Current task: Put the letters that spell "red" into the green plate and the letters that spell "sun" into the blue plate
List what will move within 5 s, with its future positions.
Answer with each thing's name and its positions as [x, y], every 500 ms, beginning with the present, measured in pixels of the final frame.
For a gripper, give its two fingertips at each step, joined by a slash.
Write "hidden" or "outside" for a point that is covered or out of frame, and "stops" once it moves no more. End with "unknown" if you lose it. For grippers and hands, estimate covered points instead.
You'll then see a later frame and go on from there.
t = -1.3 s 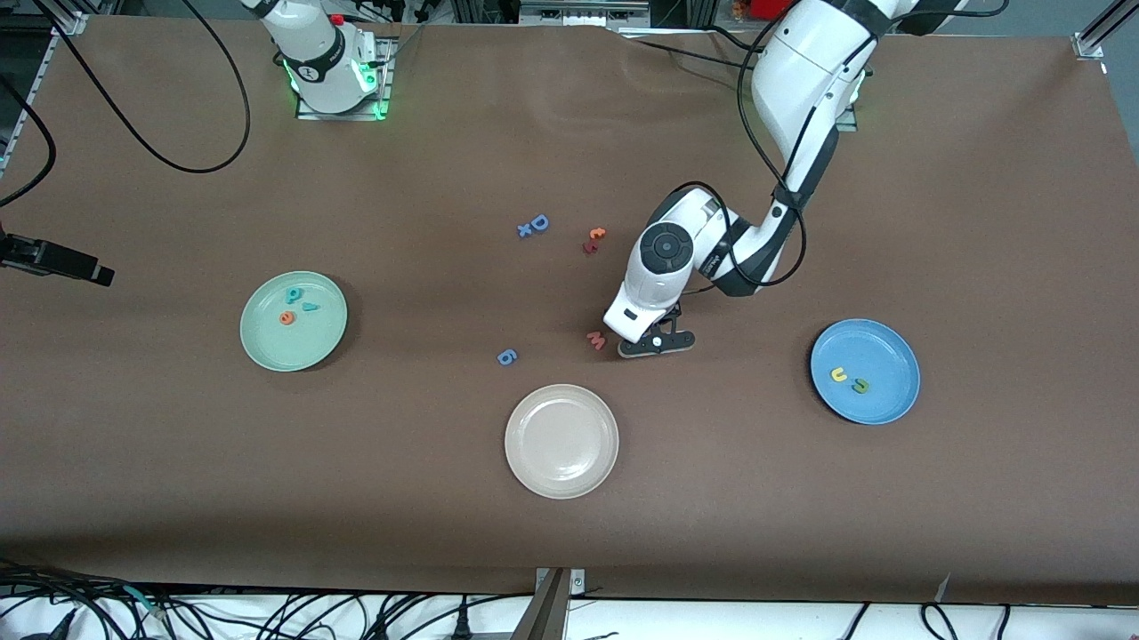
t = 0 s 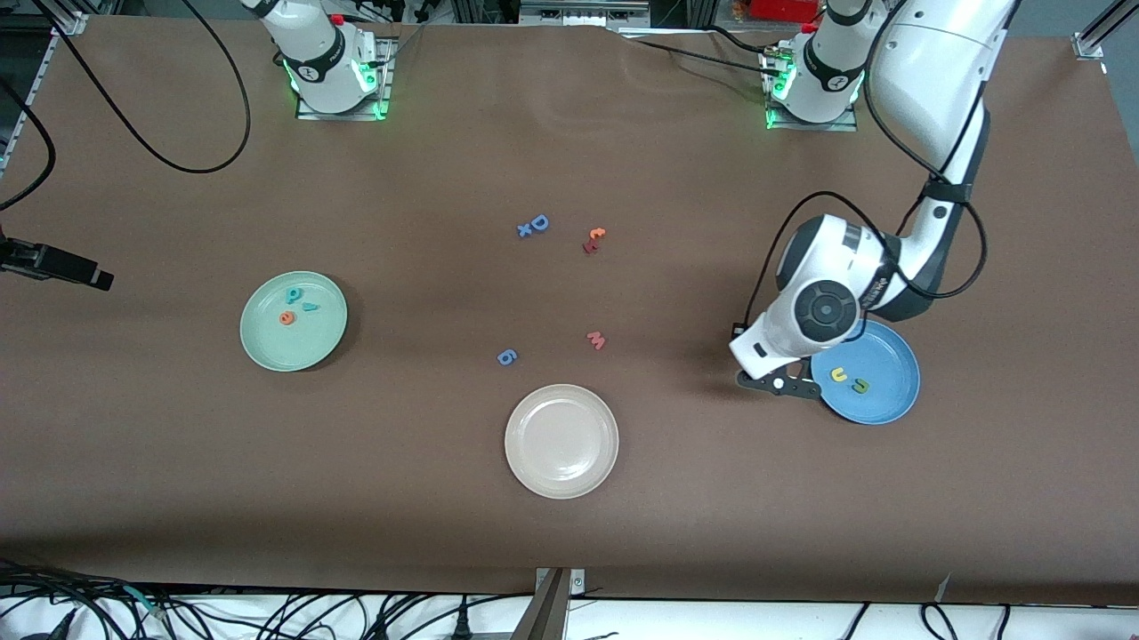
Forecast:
robot's left gripper: [753, 342]/[769, 344] [812, 351]/[827, 356] [872, 362]/[887, 370] [877, 360]/[891, 368] [870, 358]/[915, 381] [854, 370]/[904, 392] [833, 366]/[888, 379] [860, 347]/[921, 356] [902, 293]/[972, 298] [938, 256]/[1012, 260] [949, 253]/[1023, 258]

